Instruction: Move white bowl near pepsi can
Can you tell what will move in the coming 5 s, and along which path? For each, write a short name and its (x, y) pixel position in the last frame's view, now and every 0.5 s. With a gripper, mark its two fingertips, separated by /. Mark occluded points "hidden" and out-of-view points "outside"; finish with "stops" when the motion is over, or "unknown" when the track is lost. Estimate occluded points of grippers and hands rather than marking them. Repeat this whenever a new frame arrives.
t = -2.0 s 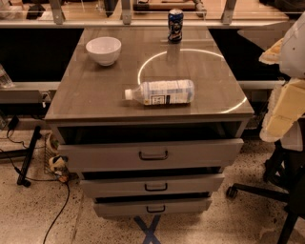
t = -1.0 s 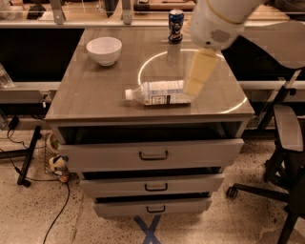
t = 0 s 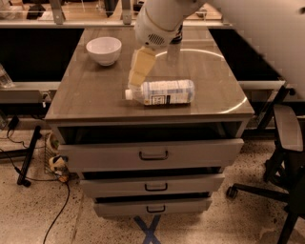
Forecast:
white bowl: (104, 51) (104, 51) (104, 51) (104, 51) (104, 51) (108, 48) (114, 48) (114, 32) (116, 22) (149, 19) (181, 15)
robot gripper with yellow fingers: (133, 89)/(135, 28) (119, 84)/(126, 31) (106, 78)/(116, 31) (101, 79)/(111, 34) (97, 77)/(108, 37) (100, 71)/(108, 43) (107, 61)/(110, 51) (108, 49)/(110, 38) (114, 41)/(116, 30) (144, 37)/(147, 26) (175, 33)/(177, 22)

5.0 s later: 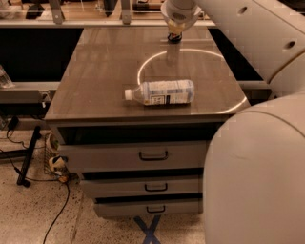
white bowl: (181, 15) (198, 13) (196, 15) (198, 20) (196, 29) (193, 33) (190, 38) (192, 41) stops
robot gripper with yellow fingers: (175, 33)/(177, 22) (191, 30)/(194, 20) (191, 31)/(193, 22) (195, 37)/(197, 27) (194, 45)/(196, 35) (191, 49)/(193, 39) (188, 53)/(190, 43) (189, 56)/(192, 39) (189, 61)/(193, 31) stops

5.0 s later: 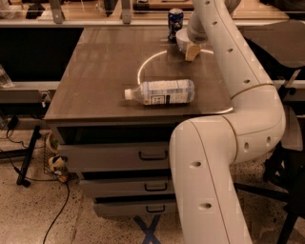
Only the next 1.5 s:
robot gripper with yellow fingers: (189, 60)/(193, 31) (217, 32)/(218, 8) outside outside

